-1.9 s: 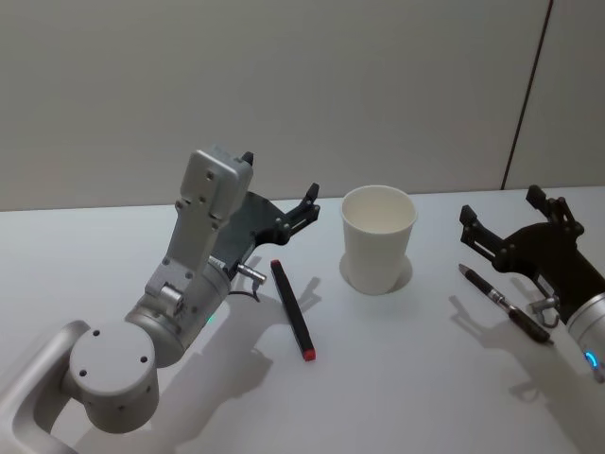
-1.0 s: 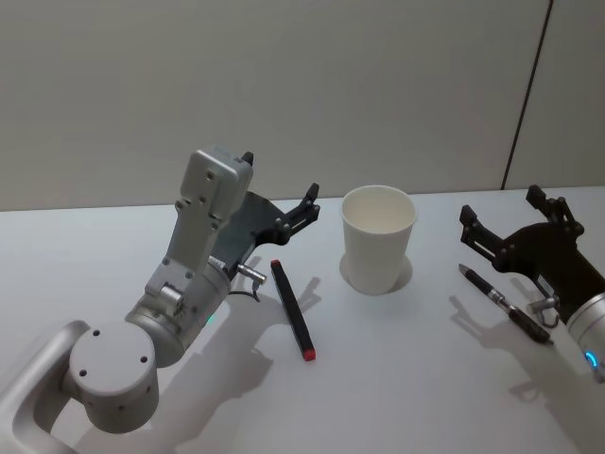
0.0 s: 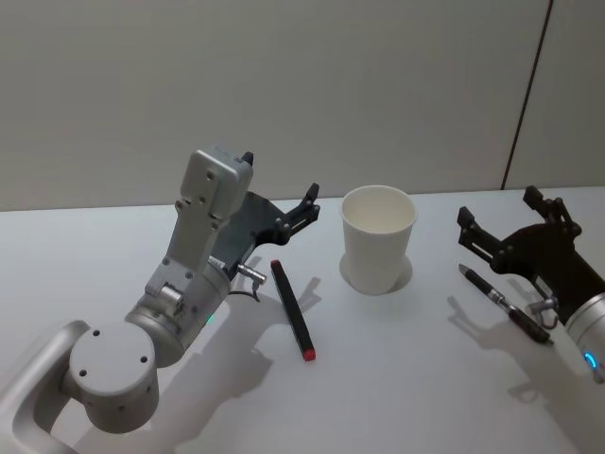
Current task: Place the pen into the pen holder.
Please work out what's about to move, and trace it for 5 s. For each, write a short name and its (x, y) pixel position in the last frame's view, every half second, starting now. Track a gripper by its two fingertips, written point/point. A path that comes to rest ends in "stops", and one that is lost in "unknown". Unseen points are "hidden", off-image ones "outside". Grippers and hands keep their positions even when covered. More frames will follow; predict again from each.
robot's right gripper: (462, 212)/(526, 190) (465, 234)/(527, 208) (490, 251)/(552, 225) (484, 259)/(543, 234) (473, 280)/(529, 255) (472, 297)/(528, 274) (470, 303)/(525, 282) (471, 303)/(519, 286) (472, 303)/(516, 287) (474, 301)/(512, 287) (476, 300)/(509, 288)

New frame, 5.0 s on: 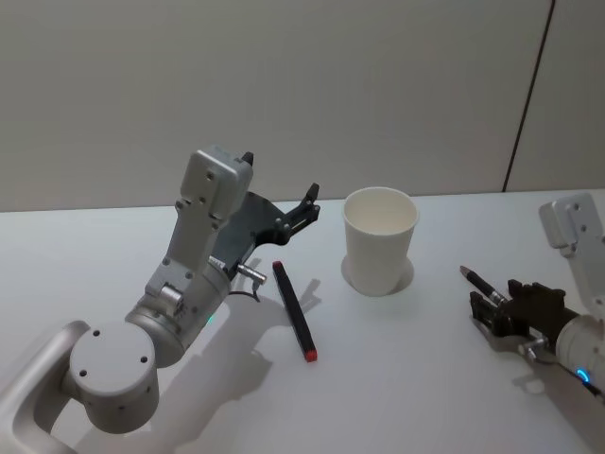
black ballpoint pen: (506, 304) (506, 304) (506, 304) (506, 304) (507, 304) (508, 305) (504, 296) (491, 263) (478, 211) (465, 149) (435, 109)
robot's right gripper: (476, 300)/(509, 288) (478, 299)/(506, 289) (482, 296)/(504, 288) (487, 295)/(504, 289) (494, 294)/(506, 290) (497, 292)/(506, 290) (495, 289)/(503, 286) (480, 252)/(488, 249) (467, 199)/(476, 195) (460, 136)/(470, 132) (426, 97)/(435, 91)

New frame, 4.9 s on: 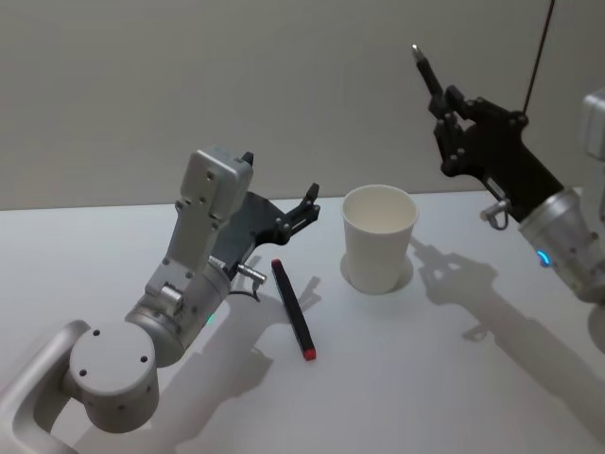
black ballpoint pen: (444, 106) (399, 119) (364, 140) (360, 189) (358, 220) stops
robot's right gripper: (437, 98)/(446, 93) (389, 110)/(398, 104) (353, 131)/(361, 125) (337, 143)/(351, 133) (322, 152)/(357, 126) (332, 151)/(384, 117) (371, 143)/(426, 115) (396, 157)/(453, 131) (434, 183)/(495, 161) (463, 207)/(527, 186) (465, 210)/(530, 190)

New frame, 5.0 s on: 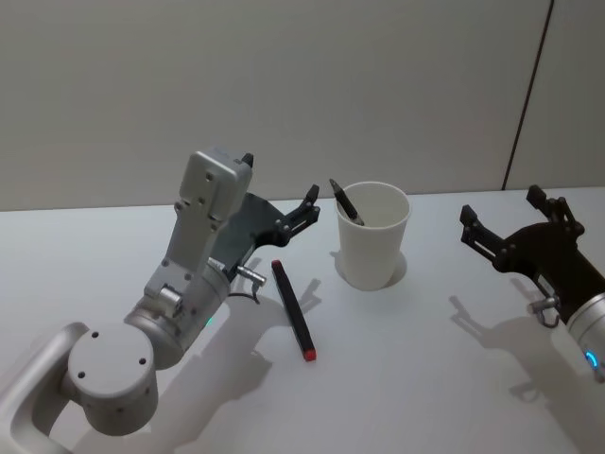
robot's left gripper: (251, 161)/(312, 192) (245, 175)/(306, 206) (249, 209)/(309, 239) (272, 250)/(329, 280) (287, 275)/(343, 304) (284, 289)/(340, 313) (274, 296)/(331, 317) (270, 295)/(326, 318) (270, 297)/(326, 322) (274, 299)/(321, 321) (285, 305)/(308, 316)

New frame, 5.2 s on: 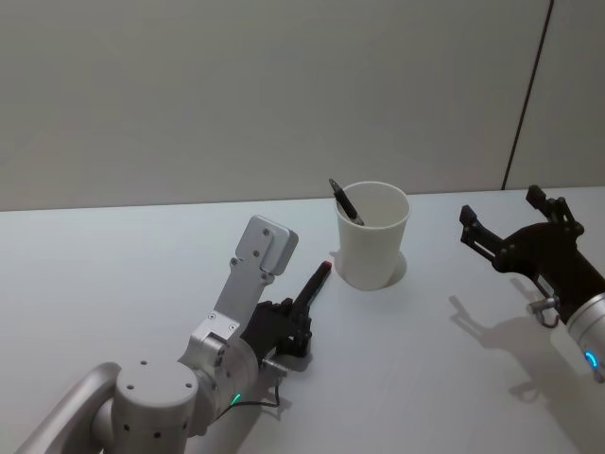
black marker with red ends: (300, 305) (300, 305) (279, 277) (244, 238) (213, 188) (223, 154) (271, 149) (330, 156) (382, 180) (410, 199) (418, 205)
robot's left gripper: (289, 308)/(302, 314) (290, 309)/(301, 314) (277, 287)/(288, 292) (237, 243)/(249, 246) (195, 194)/(208, 197) (210, 160)/(223, 164) (255, 153)/(268, 159) (313, 165)/(324, 173) (373, 196)/(382, 205) (394, 209)/(403, 219) (401, 213)/(409, 223)

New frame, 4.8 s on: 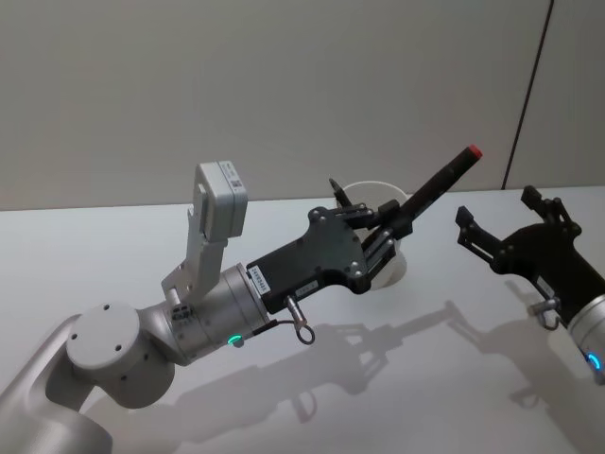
robot's right gripper: (461, 211)/(525, 190) (466, 223)/(526, 203) (473, 238)/(521, 223) (478, 226)/(509, 223) (479, 192)/(499, 205) (461, 179)/(483, 198) (441, 170)/(468, 191) (423, 171)/(454, 192) (415, 171)/(448, 191) (419, 174)/(439, 187) (427, 180)/(434, 184)

